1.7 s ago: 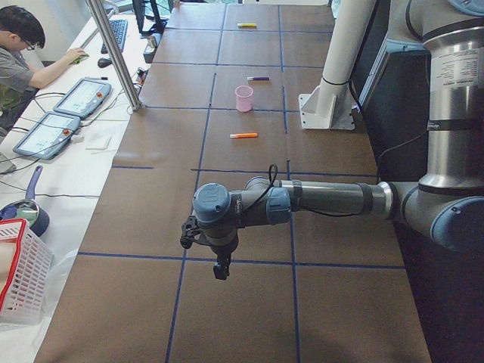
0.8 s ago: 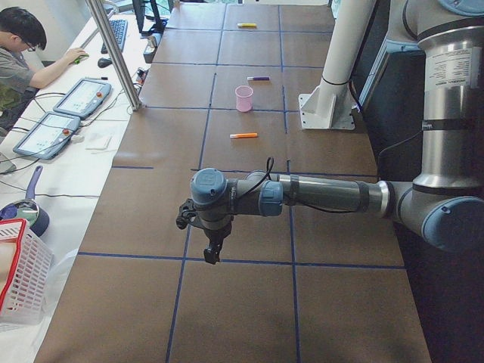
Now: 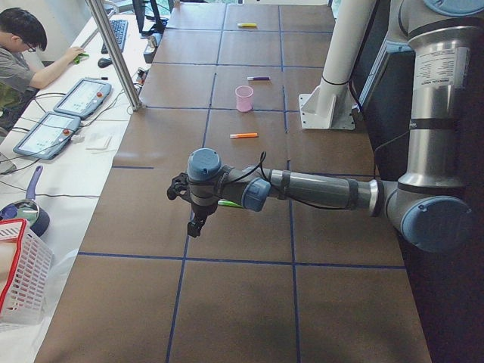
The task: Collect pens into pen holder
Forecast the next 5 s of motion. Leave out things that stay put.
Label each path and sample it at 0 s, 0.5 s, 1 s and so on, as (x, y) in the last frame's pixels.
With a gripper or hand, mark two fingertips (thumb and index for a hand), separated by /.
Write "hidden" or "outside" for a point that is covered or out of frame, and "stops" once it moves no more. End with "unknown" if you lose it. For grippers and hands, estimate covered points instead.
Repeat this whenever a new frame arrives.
green highlighter pen: (231, 203) (231, 203) (231, 203) (231, 203) (231, 203) (231, 203) (227, 197) (222, 191) (218, 174) (215, 132) (218, 98)
person's hand: (78, 54)/(85, 51) (54, 42)/(60, 37) (29, 30)/(35, 23) (13, 22)/(17, 14) (12, 22)/(16, 14) (11, 22)/(14, 14) (23, 41)/(28, 35) (36, 61)/(42, 57) (46, 71)/(51, 69) (46, 60)/(48, 56) (47, 52)/(47, 47)
robot's left gripper: (199, 229)/(212, 209) (211, 213)/(219, 194) (214, 212)/(220, 194) (219, 212)/(225, 194) (221, 211)/(227, 194) (222, 211)/(227, 196) (222, 209)/(223, 204) (220, 203)/(221, 200) (209, 174)/(210, 171) (202, 127)/(204, 124) (208, 97)/(210, 94)

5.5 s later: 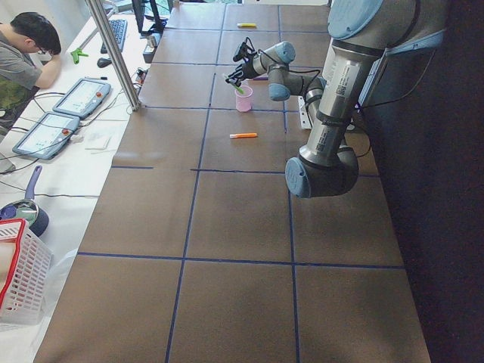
green highlighter pen: (234, 84) (238, 81) (242, 82) (242, 89) (243, 96) stops
robot's left gripper: (229, 82)/(230, 79) (236, 82)/(236, 80) (235, 79)/(235, 76) (234, 83)/(234, 80) (234, 85)/(235, 77) (237, 84)/(238, 70) (235, 87)/(238, 74) (230, 100)/(235, 87) (230, 104)/(236, 90) stops
robot's right gripper: (258, 1)/outside (258, 1)/outside (258, 1)/outside (258, 1)/outside (258, 1)/outside (258, 1)/outside (258, 1)/outside (258, 1)/outside (251, 10)/(250, 3) (245, 21)/(244, 15) (245, 25)/(244, 19)

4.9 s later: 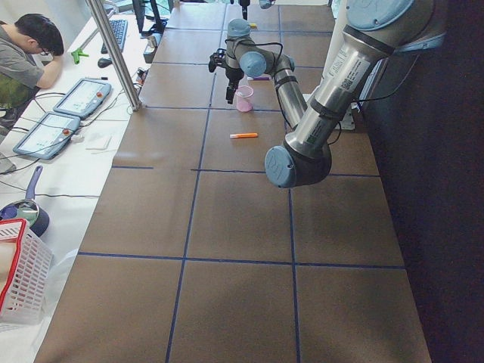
yellow highlighter pen: (247, 25) (247, 25) (247, 25) (247, 25) (242, 21) (237, 17) (232, 13) (225, 18) hidden hidden hidden
robot's left gripper: (230, 104)/(236, 90) (230, 104)/(236, 90) (231, 104)/(236, 90) (231, 104)/(236, 90) (231, 103)/(236, 89) (231, 103)/(236, 89) (233, 112)/(237, 98) (230, 118)/(233, 104) (231, 121)/(232, 107) stops
robot's right gripper: (245, 24)/(244, 19) (245, 26)/(244, 21) (244, 26)/(244, 22) (245, 26)/(244, 23) (243, 25)/(243, 24) (237, 22)/(236, 20) (229, 15)/(228, 14) (223, 18)/(222, 17) (214, 33)/(214, 32) (216, 58)/(216, 57) (227, 74)/(226, 73)

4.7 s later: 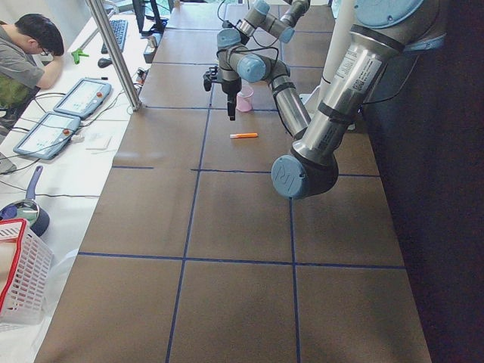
robot's left gripper: (233, 121)/(234, 107) (233, 121)/(234, 107) (233, 121)/(235, 107) (234, 121)/(235, 107) (234, 120)/(235, 106) (235, 121)/(236, 107) (239, 123)/(241, 110) (238, 132)/(238, 119) (238, 138)/(238, 127) (236, 140)/(235, 131) (237, 140)/(236, 133)
robot's right gripper: (220, 66)/(219, 64) (231, 77)/(230, 76) (239, 84)/(238, 83) (241, 88)/(240, 86) (241, 88)/(239, 82) (234, 84)/(232, 77) (227, 74)/(226, 66) (225, 54)/(224, 47) (227, 44)/(225, 36) stops

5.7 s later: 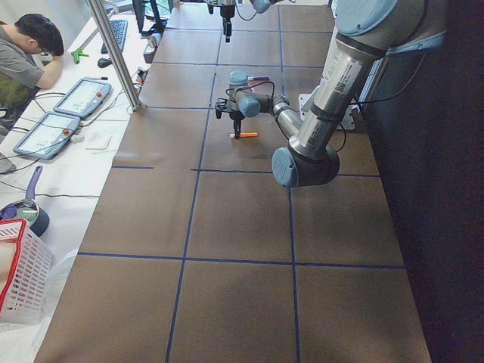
orange highlighter pen: (244, 135) (239, 121) (235, 107) (232, 96) (233, 90) (234, 83) (236, 82) (239, 83) (242, 85) (246, 92) (247, 95)
robot's left gripper: (237, 139)/(237, 136) (237, 136)/(237, 134) (231, 116)/(231, 114) (224, 94)/(226, 92) (230, 79)/(231, 77) (228, 75)/(229, 73) (229, 82)/(230, 80) (232, 83)/(234, 80) (235, 82)/(237, 79) (235, 82)/(241, 75) (235, 79)/(244, 68)

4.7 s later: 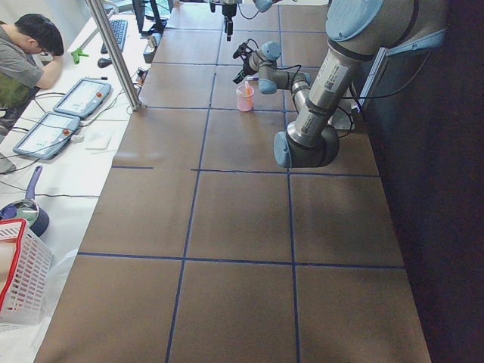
robot's left gripper: (235, 81)/(243, 71) (234, 80)/(243, 69) (230, 89)/(238, 78) (229, 108)/(234, 95) stops
robot's right gripper: (229, 41)/(227, 34) (229, 41)/(227, 34) (230, 42)/(228, 35) (236, 53)/(235, 45) (245, 69)/(244, 60) (251, 76)/(250, 67) (252, 79)/(252, 71) (256, 82)/(256, 75) stops

